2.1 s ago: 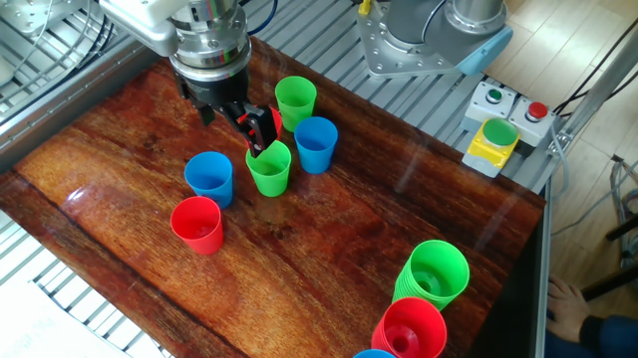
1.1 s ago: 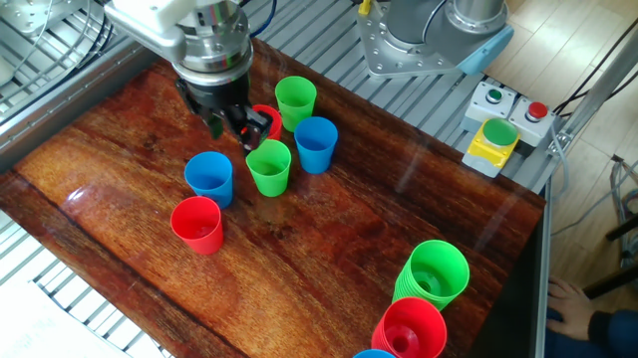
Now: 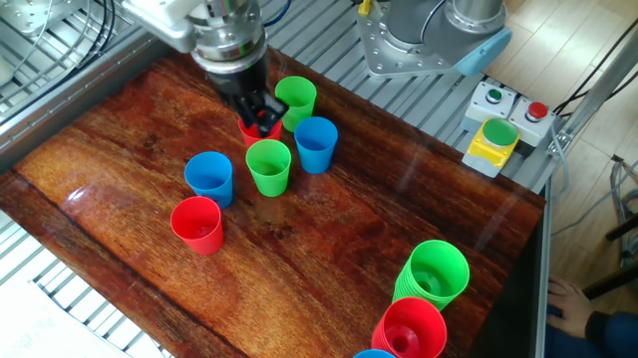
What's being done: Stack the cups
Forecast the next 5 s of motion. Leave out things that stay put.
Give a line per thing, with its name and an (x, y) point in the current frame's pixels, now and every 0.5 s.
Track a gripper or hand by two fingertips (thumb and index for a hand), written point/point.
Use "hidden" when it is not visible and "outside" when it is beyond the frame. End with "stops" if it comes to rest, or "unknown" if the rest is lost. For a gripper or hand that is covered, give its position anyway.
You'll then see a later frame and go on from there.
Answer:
human hand: (546, 318)/(539, 297) (579, 277)/(574, 268) (492, 254)/(487, 242) (484, 248)/(481, 237) (476, 243)/(475, 233) stops
gripper: (272, 135)/(246, 119) (286, 131)/(259, 116) (287, 132)/(262, 118) (268, 119)/(267, 119) (277, 130)/(262, 117) (297, 133)/(270, 113) (312, 130)/(282, 110) (303, 124)/(296, 119) (290, 127)/(290, 127) (299, 132)/(272, 113) (305, 118)/(271, 102)

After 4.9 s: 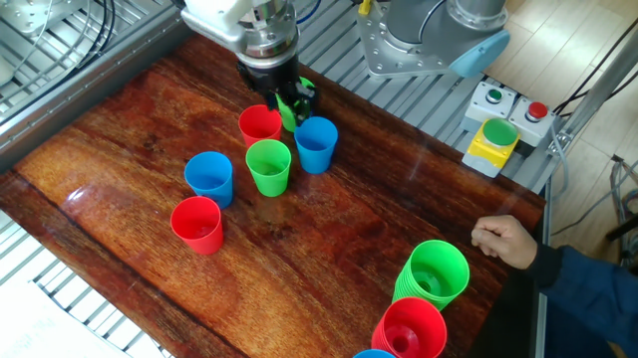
human hand: (474, 242)/(474, 233) (474, 242)/(474, 233) (474, 243)/(474, 234) (474, 243)/(474, 234) (474, 243)/(474, 234) (474, 243)/(474, 234) (474, 243)/(474, 234) (464, 241)/(461, 228) (422, 225)/(416, 199) (329, 175)/(339, 126) (307, 167)/(327, 125)
gripper: (304, 122)/(270, 105) (307, 117)/(273, 101) (306, 128)/(276, 110) (297, 130)/(269, 110) (298, 122)/(268, 103) (310, 109)/(276, 101) (318, 99)/(283, 105) (317, 99)/(289, 113) (311, 97)/(285, 113) (301, 96)/(277, 112) (298, 93)/(274, 110)

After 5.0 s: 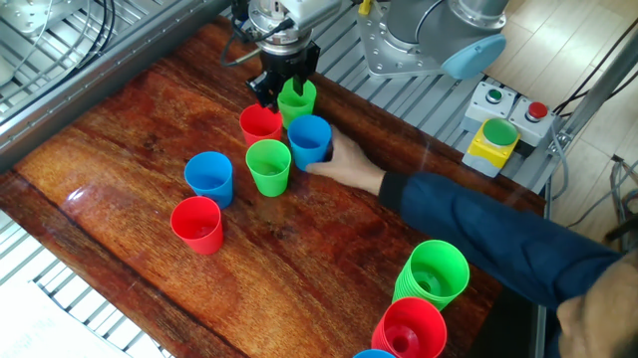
red cup: (261, 130) (263, 131) (263, 131) (263, 131) (263, 131) (264, 130) (264, 129) (261, 126) (256, 122) (245, 116) (243, 111)
green cup: (295, 102) (295, 102) (295, 102) (292, 104) (289, 105) (289, 106) (293, 107) (290, 104) (285, 99) (275, 92) (273, 87)
blue cup: (309, 142) (304, 134) (304, 133) (304, 133) (304, 133) (304, 134) (304, 136) (302, 136) (299, 135) stops
human hand: (307, 167)/(327, 125) (306, 159)/(321, 120) (310, 156)/(323, 112) (317, 141)/(316, 104) (326, 126)/(312, 97) (351, 142)/(341, 116) (418, 200)/(410, 189) (456, 238)/(444, 228) (459, 238)/(448, 230) stops
gripper: (298, 93)/(274, 110) (295, 96)/(271, 112) (293, 98)/(269, 114) (293, 100)/(270, 115) (294, 101)/(271, 116) (288, 107)/(278, 114) (282, 112)/(282, 112) (277, 109)/(277, 110) (271, 105)/(270, 105) (261, 97)/(260, 98) (260, 91)/(260, 92)

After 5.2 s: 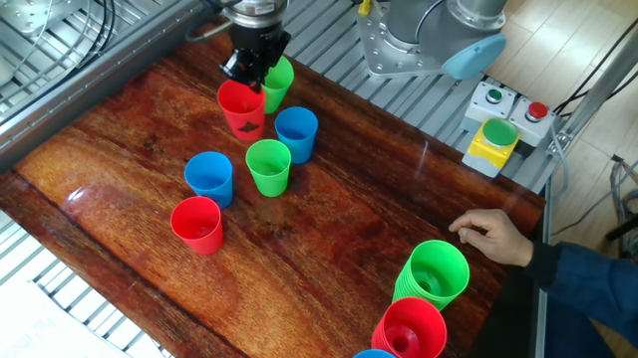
red cup: (242, 109) (243, 105) (246, 100) (257, 107) (266, 123) (266, 134) stops
green cup: (272, 85) (274, 81) (278, 76) (291, 84) (301, 101) (301, 111) (299, 112) stops
gripper: (258, 89)/(257, 89) (260, 85)/(259, 85) (262, 80)/(261, 80) (275, 85)/(274, 85) (285, 103)/(284, 103) (284, 112)/(284, 112) (282, 113)/(281, 114) (281, 115)/(280, 116) stops

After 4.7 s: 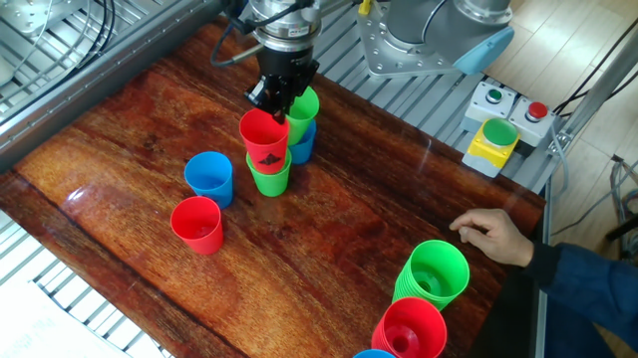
red cup: (265, 139) (265, 138) (265, 137) (266, 136) (267, 132) (267, 133) (269, 142) (272, 152) stops
green cup: (297, 115) (297, 114) (297, 113) (299, 112) (300, 107) (299, 107) (300, 116) (301, 127) (300, 131) stops
human hand: (461, 238)/(450, 228) (460, 237)/(449, 227) (460, 237)/(448, 227) (337, 171)/(336, 132) (304, 164)/(312, 121) (336, 165)/(334, 127) (389, 187)/(382, 161) (446, 215)/(437, 202) (470, 226)/(461, 219) stops
gripper: (282, 118)/(281, 119) (280, 119)/(280, 119) (280, 118)/(279, 118) (283, 115)/(283, 116) (285, 110)/(284, 111) (285, 110)/(282, 112) (289, 111)/(280, 117) (289, 114)/(280, 120) (280, 117)/(271, 124) (278, 124)/(264, 135) (279, 127)/(266, 138)

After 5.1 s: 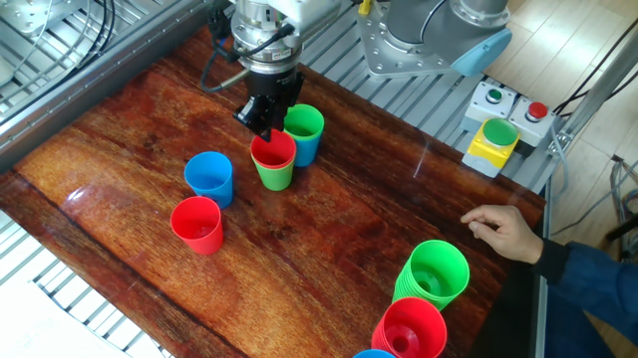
gripper: (279, 128)/(266, 138) (269, 128)/(257, 139) (268, 124)/(250, 139) (288, 117)/(268, 135) (294, 121)/(274, 139) (295, 123)/(275, 142) (294, 128)/(275, 146) (291, 136)/(277, 149) (291, 137)/(279, 148) (280, 145)/(280, 145) (283, 142)/(282, 142)

